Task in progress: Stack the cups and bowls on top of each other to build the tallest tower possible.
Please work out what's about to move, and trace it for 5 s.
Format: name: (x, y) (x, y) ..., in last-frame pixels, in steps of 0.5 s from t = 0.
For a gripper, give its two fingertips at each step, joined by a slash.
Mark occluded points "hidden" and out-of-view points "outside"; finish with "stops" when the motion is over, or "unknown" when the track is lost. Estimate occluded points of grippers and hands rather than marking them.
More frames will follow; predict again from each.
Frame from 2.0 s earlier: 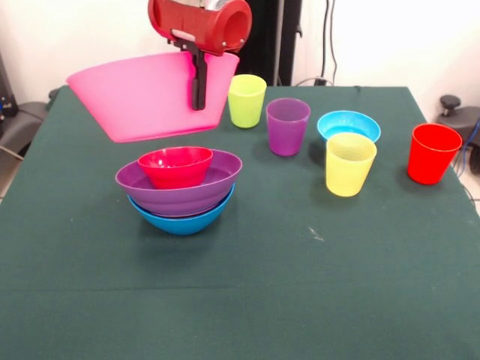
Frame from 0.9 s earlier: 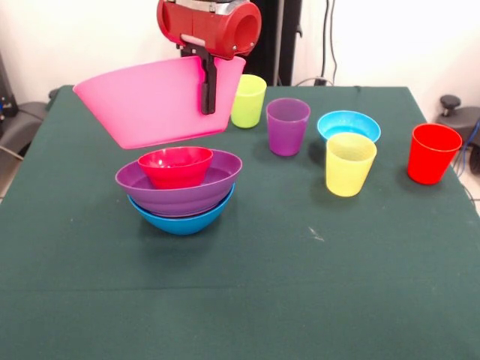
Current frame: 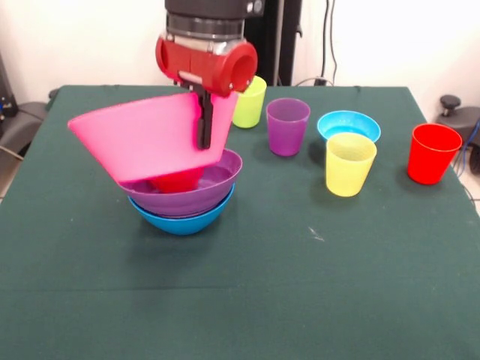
large pink bowl: (157, 137) (147, 154) (146, 159) (172, 140) (179, 119) (171, 109) (179, 100) (193, 88) (197, 82) (190, 79) (173, 78)
small red bowl: (173, 170) (165, 171) (161, 170) (159, 165) (159, 162) stops
gripper: (197, 146)/(197, 146) (205, 167)/(205, 167) (209, 167)/(209, 167) (218, 154)/(218, 154) (217, 125)/(217, 125) (206, 119)/(206, 119) (213, 112)/(213, 112) (235, 96)/(235, 96) (243, 92)/(243, 92) (232, 90)/(232, 90) (214, 89)/(214, 89)

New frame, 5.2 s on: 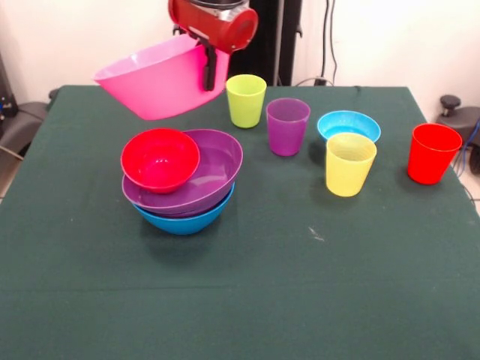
large pink bowl: (165, 77) (152, 76) (147, 78) (148, 82) (147, 91) (143, 98) (144, 106) (142, 123) (133, 139) (131, 142) (138, 140)
small red bowl: (161, 160) (162, 160) (161, 160) (161, 160) (160, 160) (161, 160) (161, 162) (161, 165) (163, 170) stops
gripper: (203, 88)/(203, 88) (186, 87)/(186, 87) (184, 88)/(184, 88) (185, 90)/(185, 90) (185, 99)/(185, 99) (181, 107)/(181, 107) (185, 112)/(185, 112) (177, 131)/(177, 131) (170, 151)/(170, 151) (182, 154)/(182, 154) (195, 153)/(195, 153)

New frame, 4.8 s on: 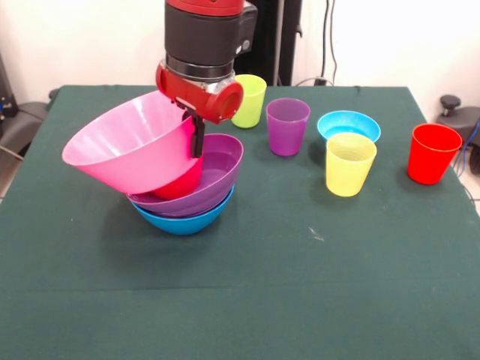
large pink bowl: (133, 142) (145, 139) (160, 133) (164, 131) (159, 131) (153, 129) (150, 129) (147, 129) (146, 129) (146, 129) (154, 128)
gripper: (191, 154)/(191, 154) (203, 150)/(203, 150) (212, 143)/(212, 143) (221, 143)/(221, 143) (218, 145)/(218, 145) (210, 148)/(210, 148) (205, 148)/(205, 148) (201, 148)/(201, 148) (200, 149)/(200, 149) (200, 150)/(200, 150) (212, 162)/(191, 147)

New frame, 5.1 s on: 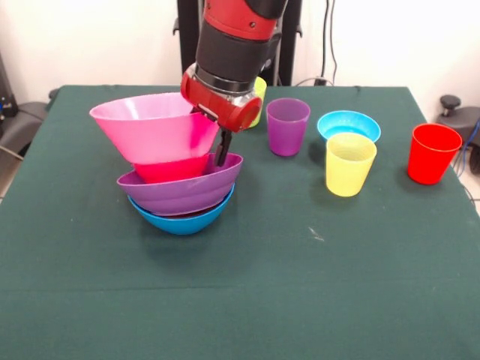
large pink bowl: (157, 128) (161, 124) (163, 124) (188, 122) (185, 121) (160, 124) (93, 187) (75, 205) (75, 205) (74, 208) (71, 219)
wide purple bowl: (180, 184) (180, 184) (179, 184) (179, 184) (179, 184) (179, 183) (184, 176) stops
gripper: (212, 162)/(191, 147) (217, 164)/(197, 149) (218, 161)/(198, 147) (214, 151)/(193, 136) (193, 147)/(174, 132) (172, 149)/(154, 134) (126, 170)/(109, 156) (104, 176)/(87, 162) (108, 178)/(91, 163) (91, 185)/(75, 171) (79, 219)/(60, 210)

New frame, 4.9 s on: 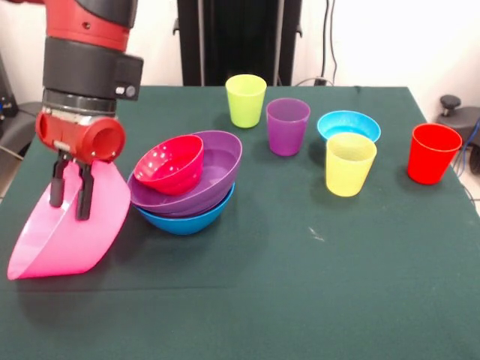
gripper: (80, 216)/(61, 206) (95, 229)/(73, 225) (154, 227)/(127, 229) (207, 216)/(178, 219) (228, 192)/(199, 195) (228, 138)/(196, 142) (228, 64)/(192, 69) (272, 46)/(236, 53) (325, 48)/(289, 55) (381, 56)/(346, 62) (397, 72)/(363, 76)

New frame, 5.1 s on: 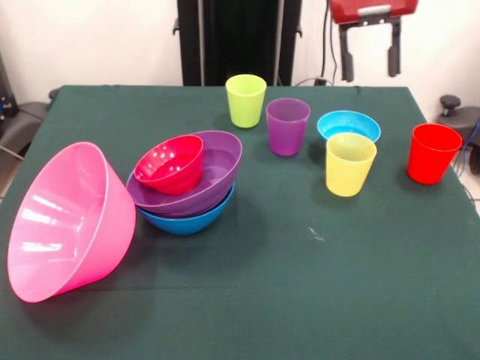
gripper: (390, 76)/(356, 80) (335, 96)/(303, 96) (318, 108)/(286, 105) (305, 131)/(274, 126) (280, 146)/(250, 140) (284, 139)/(253, 133) (288, 110)/(254, 104) (295, 112)/(260, 107) (315, 112)/(277, 108) (340, 115)/(301, 113) (358, 125)/(320, 126)

